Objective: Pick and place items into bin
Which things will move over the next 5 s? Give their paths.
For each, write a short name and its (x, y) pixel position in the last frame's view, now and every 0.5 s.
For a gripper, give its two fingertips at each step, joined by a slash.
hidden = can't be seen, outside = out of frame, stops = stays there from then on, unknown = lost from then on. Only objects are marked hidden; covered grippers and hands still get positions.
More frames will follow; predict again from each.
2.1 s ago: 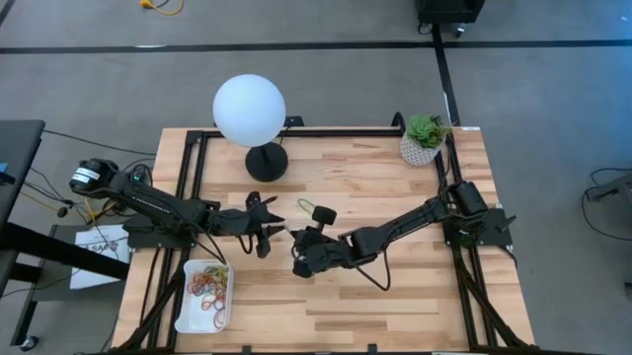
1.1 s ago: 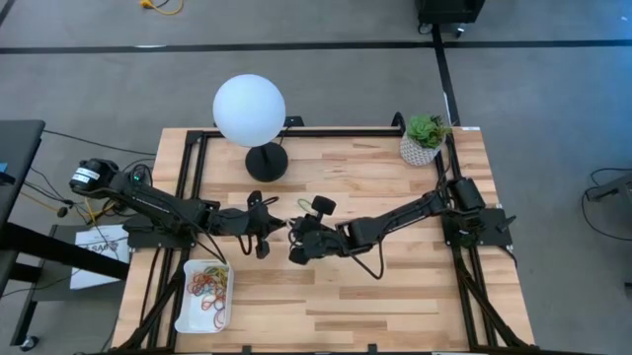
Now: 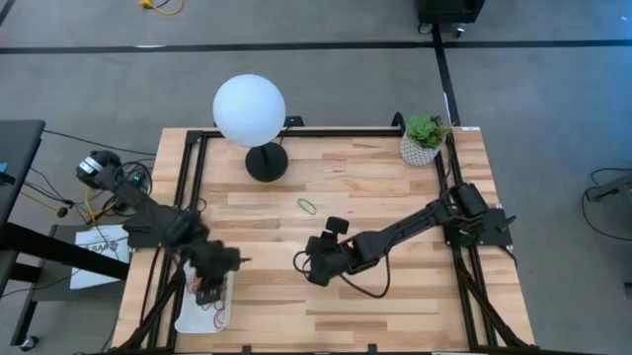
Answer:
light green rubber band: (307, 206) (307, 206) (307, 206) hidden hidden hidden hidden hidden (296, 228) (298, 234) (299, 235)
robot's left gripper: (223, 290)/(223, 290) (202, 297)/(203, 302) (220, 300)/(220, 305) (258, 249)/(258, 253) (264, 224)/(264, 227) (289, 218)/(288, 221) (289, 210)/(289, 212) (289, 210)/(289, 213) (294, 221)/(294, 223) (294, 223)/(294, 232) (301, 221)/(301, 233)
robot's right gripper: (310, 250)/(313, 241) (313, 253)/(316, 244) (309, 239)/(312, 230) (305, 213)/(307, 206) (310, 217)/(313, 210) (311, 216)/(313, 209) (304, 212)/(306, 205) (305, 210)/(305, 209) (294, 221)/(294, 221) (301, 231)/(301, 231) (301, 233)/(301, 233)

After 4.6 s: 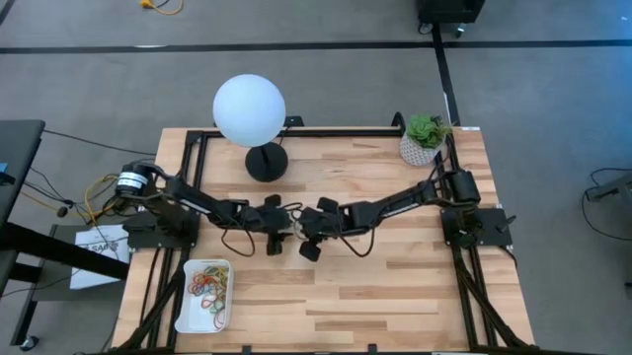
dark green rubber band: (217, 306) (217, 306) (217, 306) (217, 306) (217, 306) (217, 306) (217, 306) (219, 286) stops
light green rubber band: (298, 235) (299, 235) (300, 235) (288, 240) (227, 259) (213, 272) (215, 274) (210, 258) stops
white plastic bin: (204, 296) (204, 296) (204, 296) (204, 296) (204, 296) (204, 296) (204, 296) (208, 274) stops
robot's left gripper: (294, 223)/(294, 233) (301, 221)/(301, 233) (301, 231)/(301, 232) (296, 240)/(296, 240) (231, 267)/(231, 267) (206, 276)/(206, 276) (200, 279)/(202, 285) (213, 226)/(216, 232) (209, 179)/(212, 186) (206, 178)/(206, 183) (204, 165)/(206, 169)
robot's right gripper: (301, 231)/(301, 231) (301, 233)/(301, 233) (298, 228)/(298, 227) (306, 245)/(308, 238) (311, 266)/(313, 258) (313, 265)/(315, 257) (312, 256)/(314, 249) (323, 214)/(326, 207) (345, 188)/(348, 180) (349, 200)/(348, 193) (377, 204)/(374, 197)

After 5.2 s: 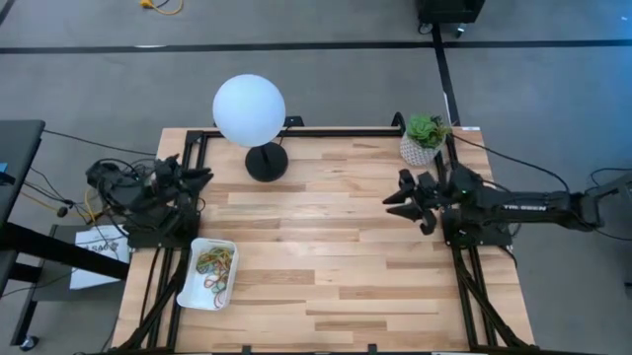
robot's left gripper: (212, 170)/(214, 174) (229, 198)/(229, 204) (239, 211)/(238, 217) (245, 217)/(244, 224) stops
robot's right gripper: (384, 208)/(381, 201) (393, 217)/(390, 209) (392, 218)/(390, 211) (389, 215)/(388, 208) (387, 218)/(387, 211) (387, 219)/(387, 212) (390, 221)/(389, 214) (396, 216)/(395, 209) (393, 220)/(392, 211) stops

